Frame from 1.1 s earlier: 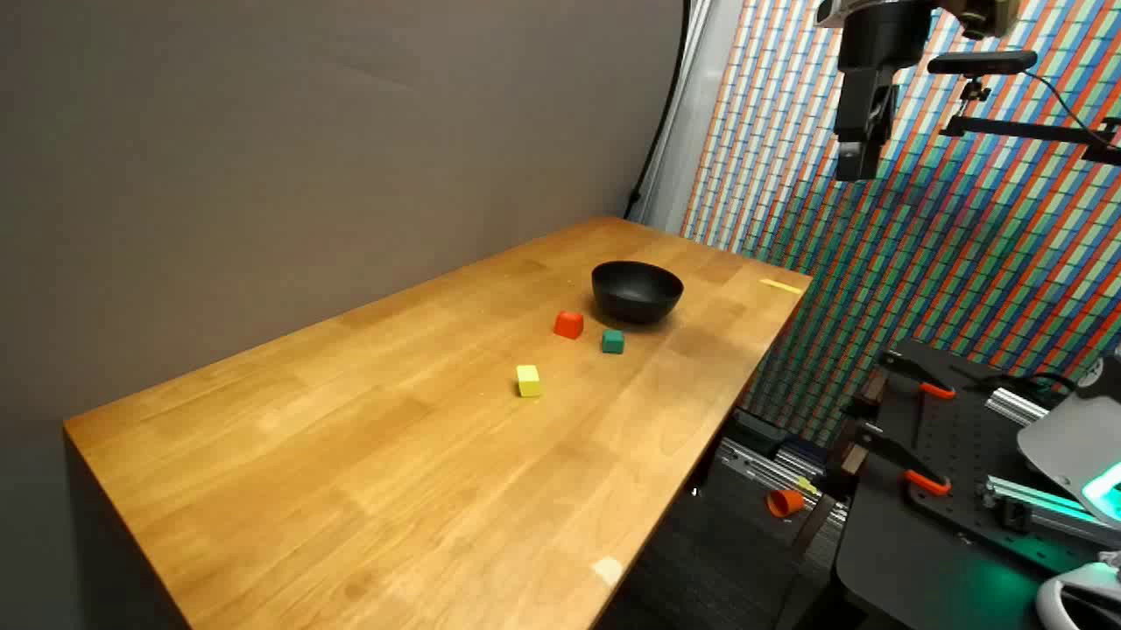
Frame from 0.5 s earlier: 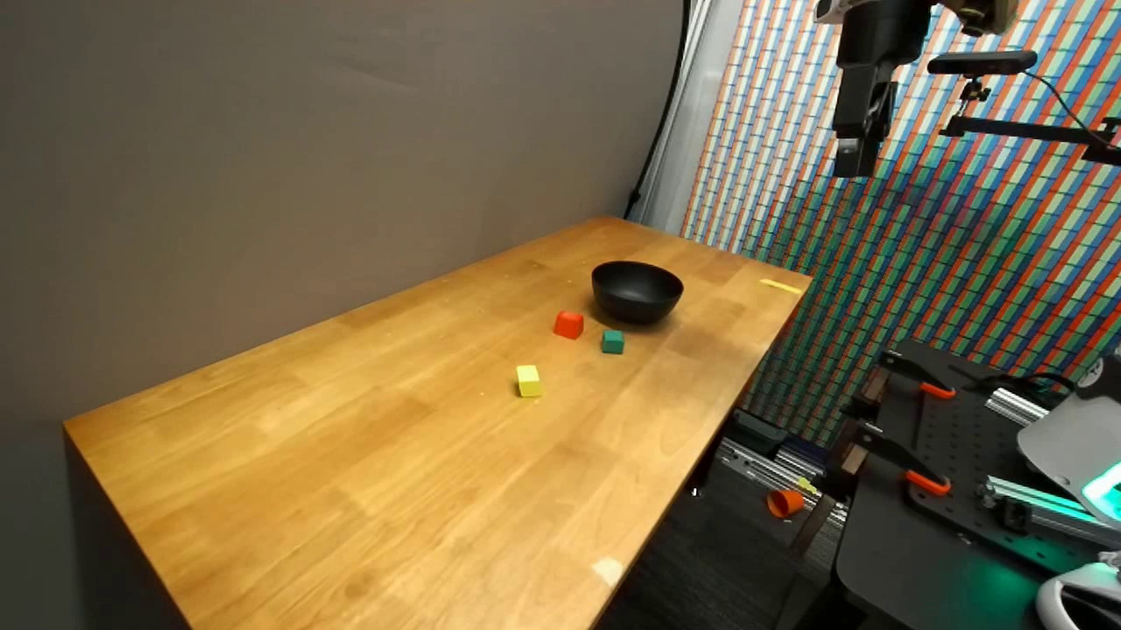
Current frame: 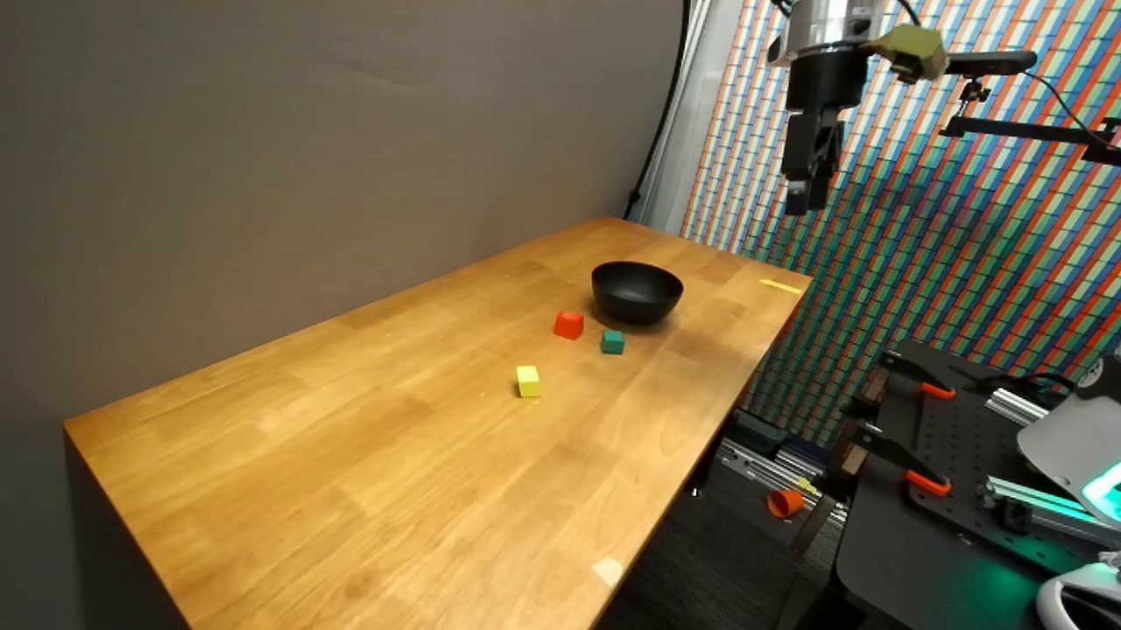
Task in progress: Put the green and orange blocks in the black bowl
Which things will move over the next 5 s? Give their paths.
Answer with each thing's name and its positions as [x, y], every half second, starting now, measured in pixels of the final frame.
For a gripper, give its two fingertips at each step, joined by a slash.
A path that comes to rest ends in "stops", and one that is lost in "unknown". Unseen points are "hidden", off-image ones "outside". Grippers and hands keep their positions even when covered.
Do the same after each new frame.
green block: [613, 341] [613, 341] [613, 341] [613, 341] [613, 341] [613, 341] [614, 343] [614, 342] [613, 314] [613, 273] hidden
gripper: [815, 208]/[797, 214] [727, 260]/[707, 273] [678, 298]/[658, 314] [644, 312]/[625, 328] [624, 317]/[604, 334] [621, 325]/[600, 342] [616, 333]/[601, 344] [613, 335]/[601, 343] [603, 311]/[591, 317] [602, 259]/[589, 265] [639, 250]/[620, 261]

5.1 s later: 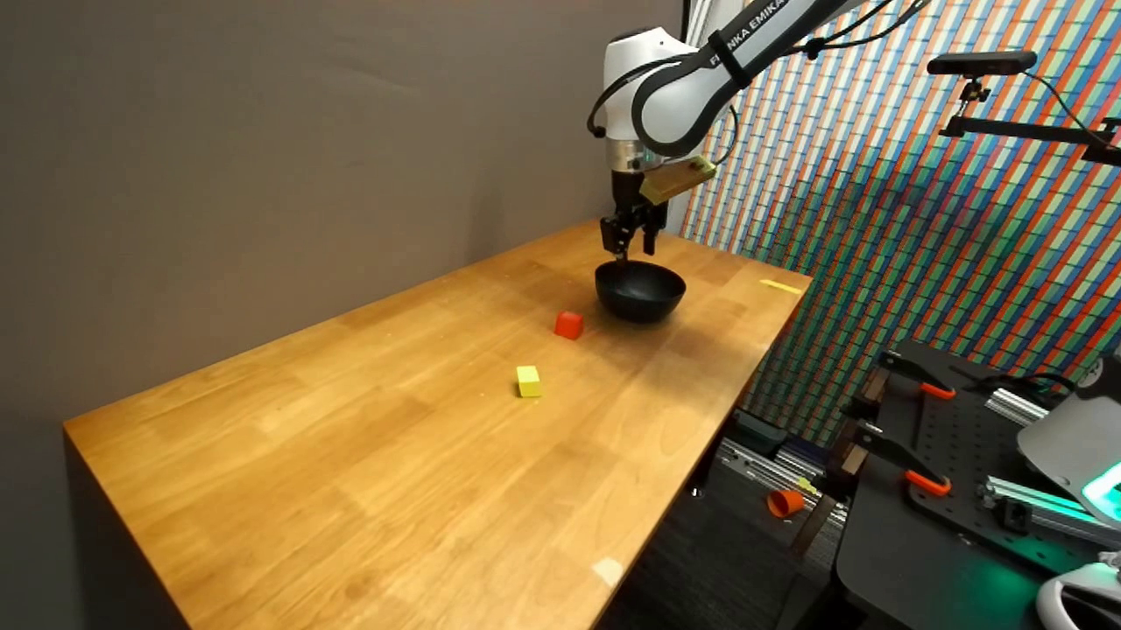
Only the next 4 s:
orange block: [569, 324] [569, 324] [569, 324] [571, 323] [578, 313] [591, 278] [611, 263] [640, 292] [646, 294]
gripper: [647, 254]/[623, 268] [613, 267]/[581, 282] [582, 295]/[552, 309] [581, 319]/[556, 333] [576, 317]/[563, 323] [571, 261]/[555, 267] [625, 254]/[607, 260] [658, 262]/[625, 271] [689, 235]/[650, 237]

